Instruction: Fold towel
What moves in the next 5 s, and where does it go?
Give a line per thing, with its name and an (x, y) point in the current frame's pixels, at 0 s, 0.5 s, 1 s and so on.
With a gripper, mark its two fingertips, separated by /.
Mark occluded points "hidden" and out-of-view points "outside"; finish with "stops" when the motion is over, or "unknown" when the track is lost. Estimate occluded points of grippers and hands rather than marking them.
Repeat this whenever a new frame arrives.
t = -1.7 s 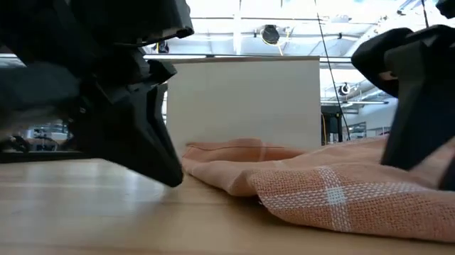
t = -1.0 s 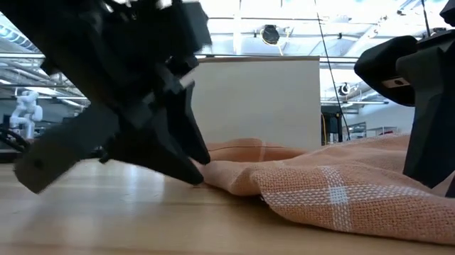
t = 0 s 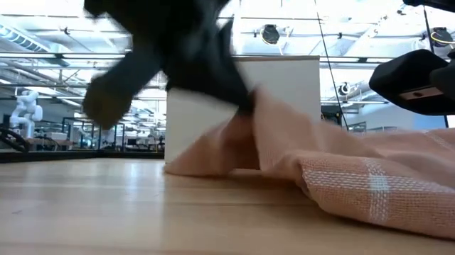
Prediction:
orange checked towel: (338, 164) (335, 164) (331, 163) (330, 162) (332, 162) (331, 162) (340, 159) (346, 157) stops
left gripper: (249, 111)/(255, 103) (276, 115)/(282, 108) (304, 119)/(309, 113) (326, 125)/(331, 120) (336, 129)/(341, 124) (331, 131)/(336, 125) (317, 123)/(322, 118) (381, 104)/(394, 91) (444, 106)/(451, 90) (454, 128)/(454, 109) (454, 151)/(454, 125)

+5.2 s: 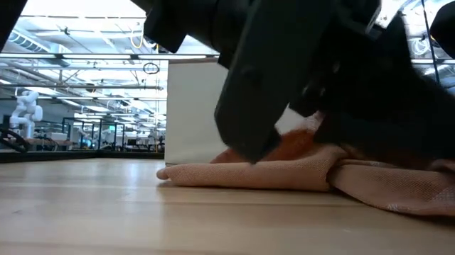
orange checked towel: (346, 157) (346, 157) (346, 157) (346, 157) (349, 142) (339, 125) (315, 115) (310, 113) (299, 112) (270, 96) (248, 76)
left gripper: (454, 160)/(454, 131) (454, 204)/(454, 159) (454, 197)/(454, 176) (437, 163)/(454, 144) (350, 88)/(362, 79) (231, 44)/(240, 37) (183, 18)/(189, 12) (172, 16)/(178, 10) (144, 11)/(150, 6) outside outside

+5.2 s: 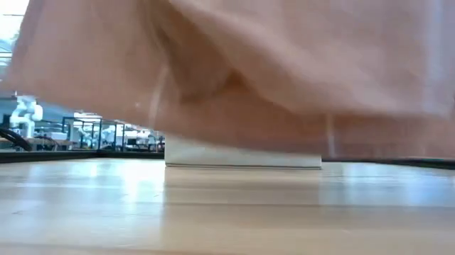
orange checked towel: (242, 68) (253, 77) (266, 82) (278, 80) (255, 101) (227, 127) stops

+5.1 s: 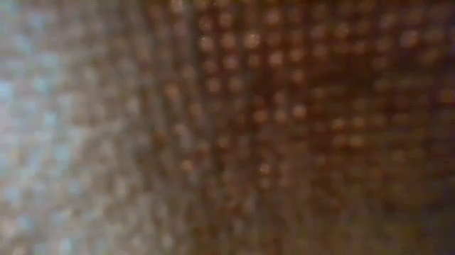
orange checked towel: (227, 127) (236, 180) (254, 187) (270, 181) (270, 181) (270, 181) (268, 183) (266, 185) (263, 186) (257, 181) (256, 180)
left gripper: outside (154, 164)/(160, 161) (173, 136)/(179, 132) (194, 103)/(200, 98) (202, 104)/(212, 98) (205, 185)/(211, 180) (209, 184)/(216, 180) (213, 184)/(220, 179) (215, 183)/(222, 179) (211, 180)/(217, 175) (220, 178)/(225, 172)

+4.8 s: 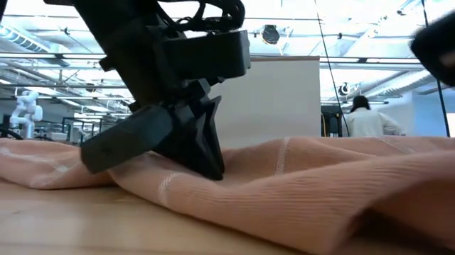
left gripper: (218, 179)/(223, 172) (223, 177)/(229, 172) (227, 177)/(232, 172) (226, 176)/(232, 171) (226, 176)/(232, 171) (227, 177)/(232, 171) (229, 177)/(234, 170) (230, 175)/(235, 169) (232, 173)/(237, 168) (234, 165)/(239, 159) (256, 136)/(263, 128)

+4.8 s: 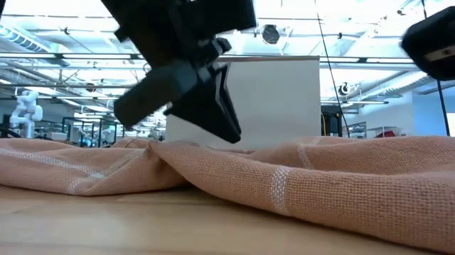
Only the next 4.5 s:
orange checked towel: (257, 180) (257, 180) (257, 180) (257, 180) (255, 180) (253, 179) (253, 178) (253, 178) (252, 177) (249, 169)
left gripper: (235, 142)/(240, 135) (289, 125)/(296, 118) (296, 172)/(305, 167) (297, 200)/(308, 195) (288, 199)/(300, 193) (292, 177)/(303, 169) (371, 106)/(391, 88) (391, 150)/(406, 136) (374, 191)/(394, 176) (370, 196)/(390, 181)
right gripper: outside (366, 125)/(386, 135) (347, 144)/(361, 151) (340, 150)/(349, 155) (349, 134)/(359, 141) outside outside outside outside (421, 142)/(448, 152)

